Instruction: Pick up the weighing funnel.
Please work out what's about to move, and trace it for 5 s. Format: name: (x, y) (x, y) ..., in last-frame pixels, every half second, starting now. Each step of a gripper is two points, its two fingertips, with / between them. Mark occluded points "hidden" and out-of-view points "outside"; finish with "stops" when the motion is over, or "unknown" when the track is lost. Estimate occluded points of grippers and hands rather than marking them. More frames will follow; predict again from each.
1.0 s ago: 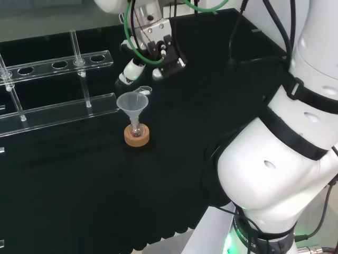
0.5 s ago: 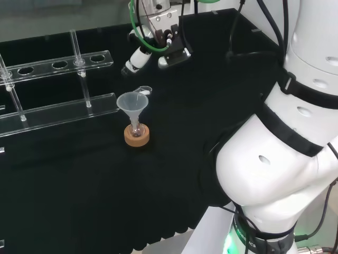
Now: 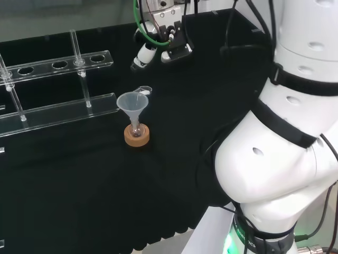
white robot gripper: (133, 70)/(133, 60) (137, 80)/(137, 69) (142, 90)/(140, 79) (144, 94)/(142, 83) (145, 97)/(143, 86) (147, 101)/(144, 88) (145, 101)/(143, 88) (144, 101)/(142, 88) (145, 100)/(143, 88) (145, 99)/(143, 89) (144, 97)/(143, 90)

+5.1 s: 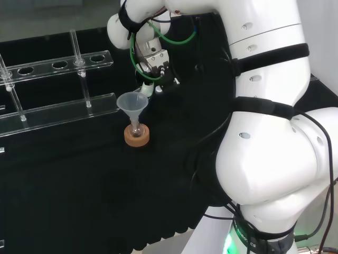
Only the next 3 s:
clear glass weighing funnel: (141, 92) (140, 92) (139, 92) (139, 91) (142, 86) (146, 78) (149, 74)
white robot gripper: (144, 96)/(143, 90) (143, 96)/(142, 90) (143, 96)/(142, 90) (143, 95)/(142, 90) (145, 90)/(144, 85) (149, 82)/(148, 77) (153, 78)/(152, 72)

